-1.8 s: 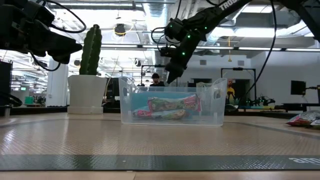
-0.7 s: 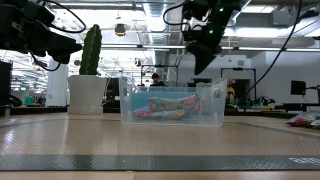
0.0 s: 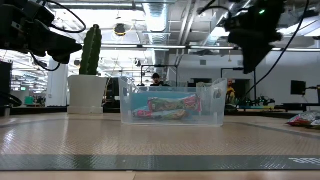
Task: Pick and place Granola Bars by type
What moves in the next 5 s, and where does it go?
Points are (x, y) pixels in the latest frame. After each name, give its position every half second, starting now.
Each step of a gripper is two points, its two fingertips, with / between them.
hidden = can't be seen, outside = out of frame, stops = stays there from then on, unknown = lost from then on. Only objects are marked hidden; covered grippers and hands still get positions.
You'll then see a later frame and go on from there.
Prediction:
yellow and blue granola bar: (318, 124) (318, 124) (318, 124) (318, 124) (318, 124) (318, 124) (318, 121) (318, 117) (307, 105) (259, 77) (208, 64)
robot's right gripper: (247, 72)/(250, 71) (299, 73)/(304, 73) outside outside outside outside outside outside outside (253, 77)/(255, 77) (203, 66)/(204, 66)

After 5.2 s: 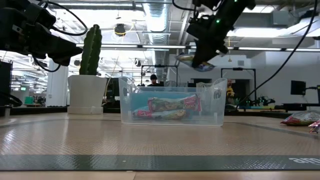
yellow and blue granola bar: (195, 63) (189, 73) (177, 80) hidden hidden hidden hidden hidden hidden hidden hidden
robot's right gripper: (194, 66)/(195, 67) (191, 74)/(192, 74) (176, 84)/(177, 84) (173, 87)/(174, 87) (179, 89)/(181, 89) (202, 83)/(204, 83) (254, 100)/(258, 99) (286, 100)/(290, 100) outside outside outside

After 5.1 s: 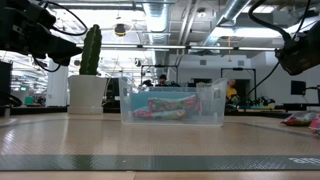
blue and red granola bar: (318, 125) (318, 125) (304, 105) (276, 88) (229, 76) (191, 66) (188, 90) (182, 110) (179, 114) stops
robot's right gripper: outside outside outside (251, 73)/(251, 74) (196, 60)/(196, 60) (185, 60)/(185, 61) (185, 62)/(187, 64) (196, 69)/(198, 72) (252, 88)/(253, 86) (291, 104)/(292, 100) (306, 105)/(303, 102)

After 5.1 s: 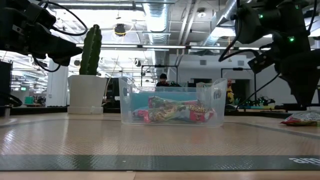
red and white granola bar: (305, 119) (307, 119) (307, 120) (298, 118) (249, 87) (202, 55) (189, 73) (177, 91) (164, 109) stops
robot's right gripper: (306, 105)/(302, 102) (301, 113)/(298, 110) (307, 118)/(305, 115) (297, 118)/(297, 118) (243, 83)/(243, 83) (198, 48)/(198, 48) (180, 57)/(180, 57) (176, 71)/(176, 71) (174, 61)/(175, 66) (209, 64)/(208, 68) (235, 81)/(234, 84)

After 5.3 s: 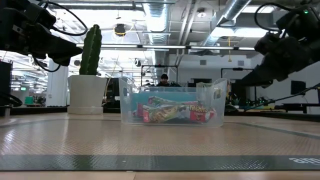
robot's right gripper: (242, 81)/(239, 84) (247, 72)/(243, 76) (252, 68)/(248, 72) stops

